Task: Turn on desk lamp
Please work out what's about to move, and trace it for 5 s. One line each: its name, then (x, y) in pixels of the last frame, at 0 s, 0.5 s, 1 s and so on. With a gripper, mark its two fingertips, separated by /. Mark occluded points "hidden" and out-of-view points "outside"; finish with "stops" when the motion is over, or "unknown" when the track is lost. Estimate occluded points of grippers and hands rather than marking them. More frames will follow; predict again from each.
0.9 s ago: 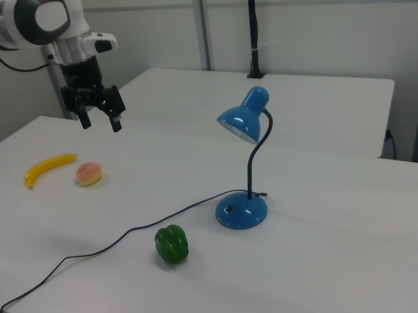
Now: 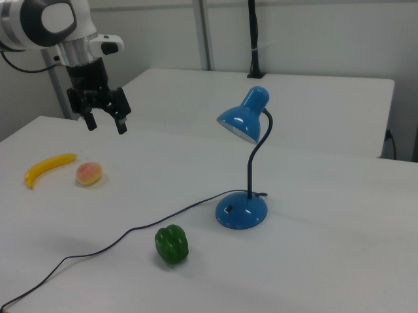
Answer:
black robot gripper: (93, 128)/(122, 132) (104, 134)/(115, 136) (115, 145)/(123, 146) (127, 157)/(131, 155) (158, 195)/(161, 194) (179, 204)/(182, 202) (198, 205)/(201, 202) (217, 205)/(220, 203) (223, 207)/(227, 204) (230, 208)/(233, 205) (230, 208)/(233, 205)

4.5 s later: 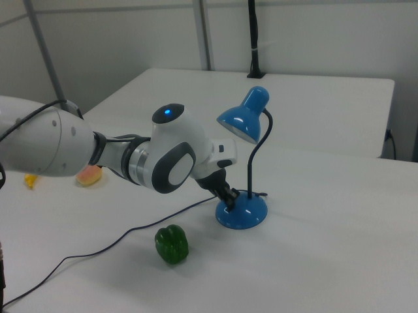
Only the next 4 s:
black robot gripper: (230, 208)/(233, 205) (230, 208)/(233, 205) (230, 209)/(234, 205) (224, 207)/(228, 203) (211, 202)/(214, 199) (197, 198)/(200, 194) (176, 187)/(181, 185) (143, 169)/(153, 168) (110, 150)/(125, 150)

